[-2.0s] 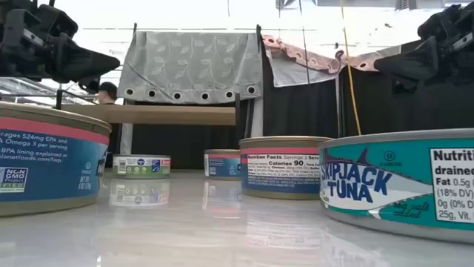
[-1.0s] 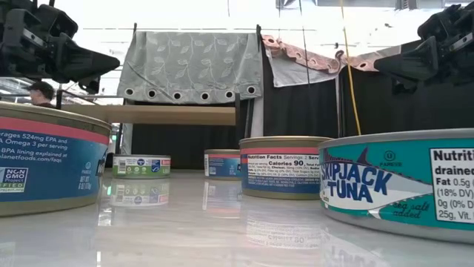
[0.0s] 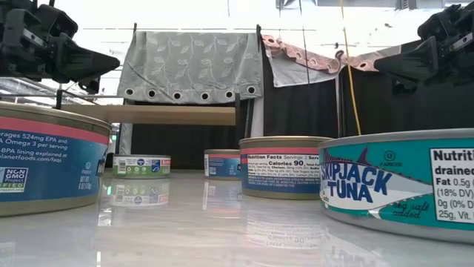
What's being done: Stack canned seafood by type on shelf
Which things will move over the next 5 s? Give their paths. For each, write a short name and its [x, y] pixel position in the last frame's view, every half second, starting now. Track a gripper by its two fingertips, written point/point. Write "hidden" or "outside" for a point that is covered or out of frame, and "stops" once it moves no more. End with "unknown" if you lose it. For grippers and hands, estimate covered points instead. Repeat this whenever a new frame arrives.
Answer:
robot's left gripper: [117, 64]/[116, 62] [117, 64]/[116, 62] [117, 64]/[116, 62] [117, 64]/[116, 62] [118, 43]/[117, 42] outside outside outside outside outside outside
robot's right gripper: [374, 65]/[374, 65] [374, 65]/[374, 65] [374, 65]/[374, 65] [374, 65]/[374, 65] [374, 65]/[374, 65] [374, 65]/[374, 65] [374, 65]/[374, 65] [374, 65]/[374, 65] [373, 60]/[373, 60] outside outside

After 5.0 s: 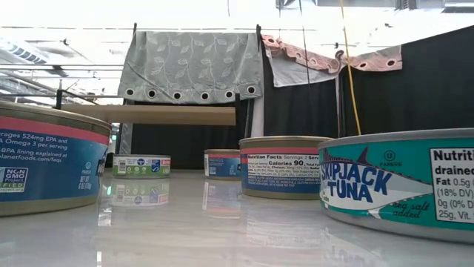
robot's right gripper: outside [366, 28]/[366, 28] [402, 128]/[402, 128] [389, 158]/[389, 158] [377, 153]/[377, 153] [382, 161]/[382, 161] [381, 163]/[381, 163] [380, 159]/[380, 159] [386, 163]/[386, 163] [395, 168]/[395, 168] [401, 148]/[401, 148]

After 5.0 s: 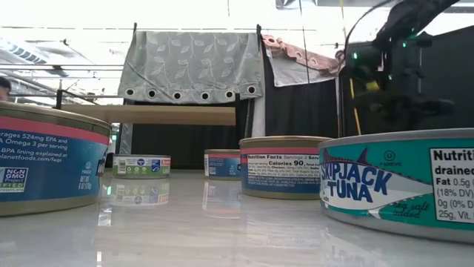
green-label tuna can: hidden hidden hidden hidden hidden hidden hidden hidden [369, 99] hidden [199, 27]
robot's right gripper: [401, 148]/[401, 148] [400, 154]/[400, 154] [399, 160]/[399, 160] [429, 180]/[429, 180] [407, 106]/[410, 109] [405, 98]/[379, 106] [406, 136]/[381, 139] [400, 152]/[385, 153] [358, 87]/[356, 94] outside [208, 24]/[208, 34]

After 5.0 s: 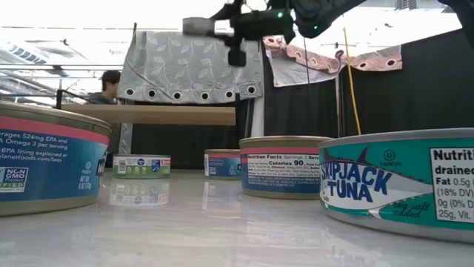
green-label tuna can: [199, 27] [206, 53] [213, 79] [218, 95] [214, 101] stops
robot's right gripper: [208, 24]/[208, 34] [210, 65]/[214, 75] [214, 76]/[223, 89] [215, 78]/[230, 96] [213, 75]/[228, 90] [220, 46]/[232, 62] [214, 49]/[214, 49] [212, 87]/[212, 87] [216, 92]/[216, 92] stops

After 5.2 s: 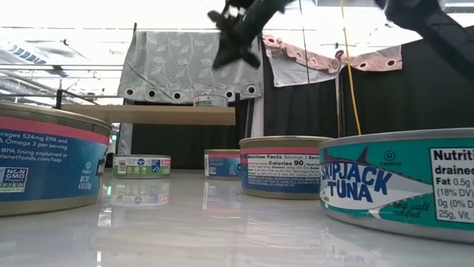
green-label tuna can: [141, 166] [141, 166] [141, 166] [141, 166] [135, 161] [121, 150] stops
robot's left gripper: outside [99, 29]/[99, 29] [120, 112]/[120, 112] [112, 153]/[112, 153] [122, 148]/[122, 148] [96, 163]/[96, 163] [89, 91]/[90, 90] [119, 35]/[121, 26] [97, 21]/[96, 9] [90, 18]/[88, 5] [103, 23]/[103, 12]
robot's right gripper: [214, 68]/[214, 68] outside outside outside outside outside outside outside [249, 101]/[249, 101] [252, 144]/[252, 144] [270, 156]/[270, 156]

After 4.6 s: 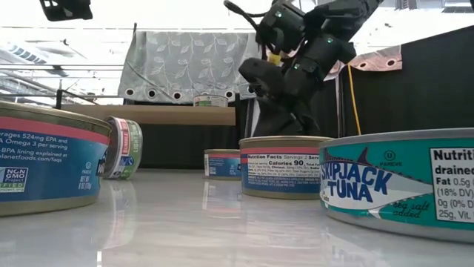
blue can with pink stripe: [231, 165] [231, 165] [231, 165] [230, 165] [229, 165] [227, 165] [226, 165] [241, 158] [252, 152] stops
robot's left gripper: [90, 18]/[88, 5] [105, 25]/[105, 14] [113, 29]/[114, 20] [113, 30]/[114, 20] [113, 30]/[114, 20] [113, 30]/[114, 20] [115, 31]/[116, 21] [133, 35]/[136, 27] [194, 70]/[201, 63] [220, 104]/[246, 80] [230, 121]/[257, 105]
robot's right gripper: [254, 146]/[254, 146] [266, 151]/[266, 151] [256, 147]/[256, 147] [255, 148]/[255, 148] [253, 145]/[253, 145] [253, 150]/[253, 150] [250, 143]/[250, 143] [255, 154]/[255, 154] [282, 168]/[282, 168] [328, 81]/[328, 81] [334, 59]/[334, 59]

